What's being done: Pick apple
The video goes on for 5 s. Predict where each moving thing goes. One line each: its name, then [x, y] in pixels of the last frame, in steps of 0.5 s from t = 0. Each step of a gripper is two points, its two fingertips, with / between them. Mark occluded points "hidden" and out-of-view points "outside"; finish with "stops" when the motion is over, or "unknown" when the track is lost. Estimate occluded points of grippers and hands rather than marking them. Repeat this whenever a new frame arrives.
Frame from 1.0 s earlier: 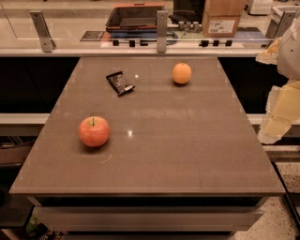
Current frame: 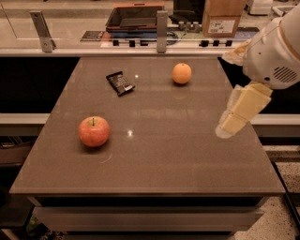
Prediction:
robot gripper: [220, 135]/[223, 57] [186, 132]/[196, 58] [157, 128]/[172, 59] [147, 133]/[162, 65] [146, 135]/[161, 69] [141, 138]/[157, 76] [130, 137]/[145, 80] [118, 142]/[131, 87] [106, 148]/[122, 93] [96, 153]/[113, 96] [86, 154]/[105, 102]

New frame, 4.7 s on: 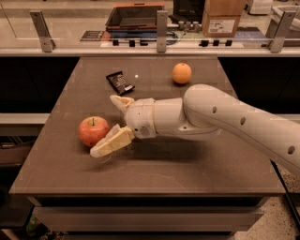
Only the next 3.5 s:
red apple: [94, 132] [94, 132] [93, 132] [92, 132] [91, 133] [93, 129] [99, 119] [106, 105]
robot gripper: [92, 154]/[111, 97] [83, 153]/[102, 105] [79, 150]/[96, 110] [78, 144]/[91, 114] [77, 143]/[89, 115] [79, 140]/[90, 112] [86, 128]/[96, 101] [93, 115]/[103, 88]

